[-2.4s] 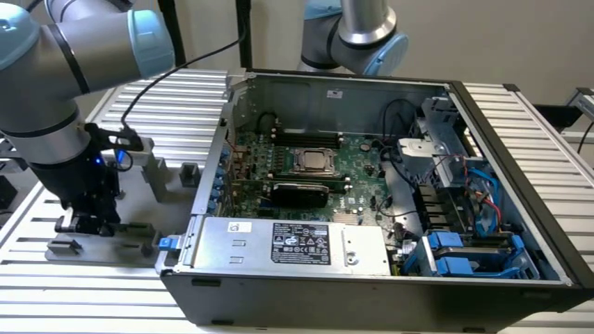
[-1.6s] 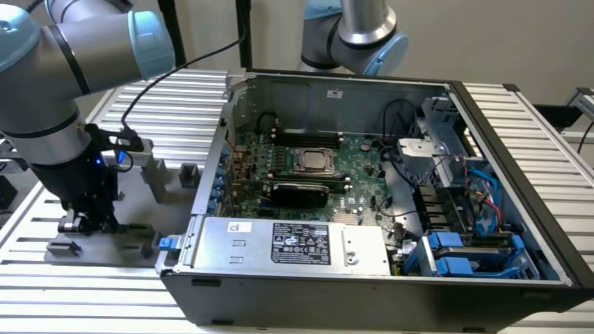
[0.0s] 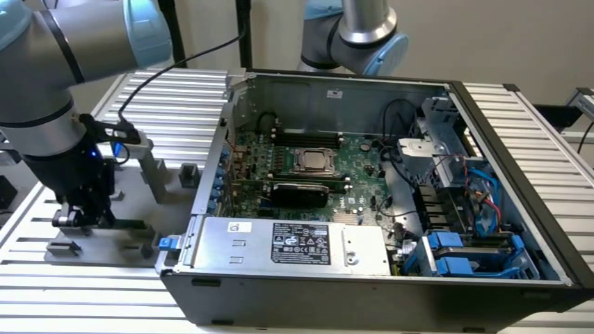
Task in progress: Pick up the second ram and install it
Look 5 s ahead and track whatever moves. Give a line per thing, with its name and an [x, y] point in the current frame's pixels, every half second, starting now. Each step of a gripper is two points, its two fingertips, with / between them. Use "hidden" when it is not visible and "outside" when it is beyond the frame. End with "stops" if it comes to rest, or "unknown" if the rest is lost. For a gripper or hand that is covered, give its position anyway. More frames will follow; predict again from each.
green RAM stick: [101, 224] [96, 217] [92, 209] [87, 200] [82, 191] [77, 183] [72, 173] [74, 168] [80, 161] [86, 155] [94, 149]
gripper: [108, 224]/[107, 226] [103, 218]/[102, 220] [98, 209]/[97, 211] [92, 200]/[91, 202] [87, 190]/[85, 192] [82, 182]/[81, 184] [81, 173]/[80, 176] [83, 166]/[82, 168] [88, 160]/[87, 162] [95, 153]/[94, 155] [103, 147]/[102, 149]

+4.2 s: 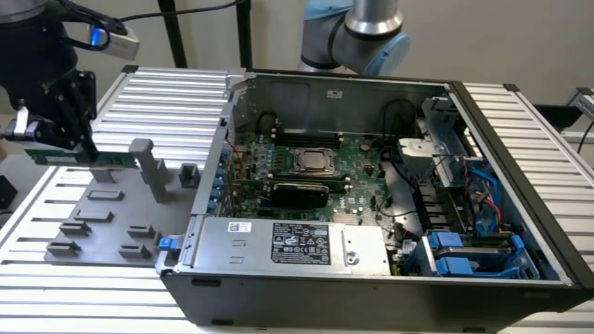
green RAM stick: [82, 159] [89, 153] [97, 147] [106, 141] [116, 136] [126, 131] [136, 126] [145, 122] [155, 118] [164, 113] [176, 110]
gripper: [91, 157]/[89, 159] [98, 151]/[97, 153] [107, 145]/[106, 147] [117, 139]/[116, 141] [126, 134]/[125, 136] [136, 129]/[135, 131] [145, 124]/[144, 126] [155, 119]/[154, 121] [165, 116]/[164, 117] [175, 112]/[174, 114] [186, 109]/[186, 111]

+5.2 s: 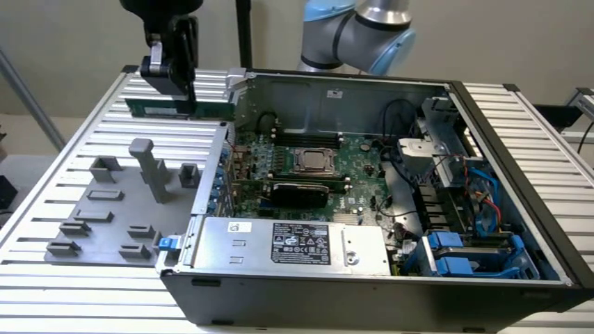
green RAM stick: [181, 109] [193, 107] [206, 105] [219, 103] [233, 102] [246, 100] [261, 99] [275, 97] [286, 95] [297, 92] [302, 93]
gripper: [191, 109]/[190, 110] [203, 106]/[202, 108] [215, 105]/[215, 106] [228, 103]/[228, 105] [241, 101]/[240, 103] [254, 100]/[254, 102] [269, 99]/[268, 100] [283, 97]/[283, 99] [297, 95]/[297, 97] [304, 92]/[304, 93] [307, 88]/[307, 90]

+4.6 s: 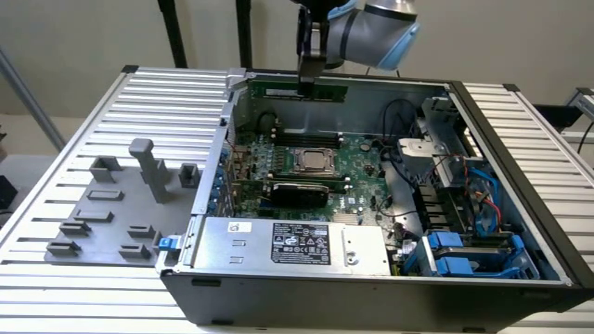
green RAM stick: [299, 92] [303, 93] [308, 95] [312, 96] [316, 97] [319, 99] [321, 100] [321, 100] [321, 100] [321, 104] [320, 109]
gripper: [305, 91]/[305, 92] [307, 88]/[307, 90] [310, 88]/[311, 89] [316, 93]/[316, 94] [321, 98]/[321, 99] [325, 101]/[325, 102] [325, 101]/[326, 102] [325, 101]/[326, 102] [325, 101]/[325, 102] [325, 104]/[325, 105] [323, 109]/[324, 110]

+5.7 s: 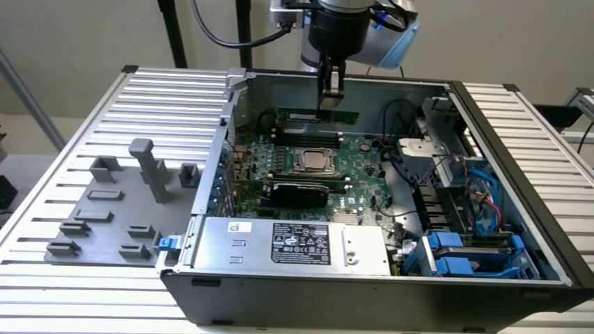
green RAM stick: [317, 116] [317, 123] [316, 130] [315, 136] [314, 142] [314, 147] [313, 150] [312, 153] [311, 156] [310, 160] [310, 162]
gripper: [322, 117]/[322, 118] [321, 123]/[321, 124] [321, 130]/[321, 131] [320, 137]/[320, 139] [320, 143]/[320, 145] [318, 148]/[318, 149] [316, 152]/[316, 153] [315, 155]/[315, 157] [315, 158]/[315, 159] [314, 160]/[314, 162] [313, 163]/[313, 165]

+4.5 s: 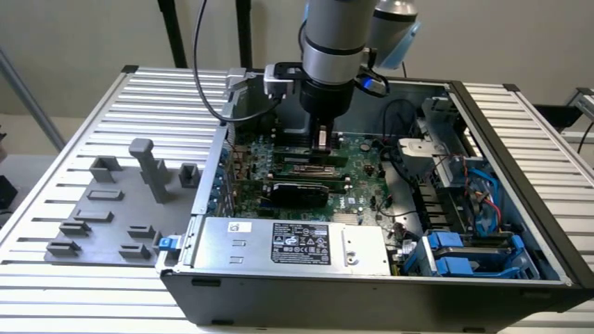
green RAM stick: [310, 160] [310, 162] [310, 165] [310, 168] [310, 170] stops
gripper: [314, 160]/[314, 162] [313, 163]/[313, 165] [313, 166]/[313, 168] [313, 169]/[313, 170] stops

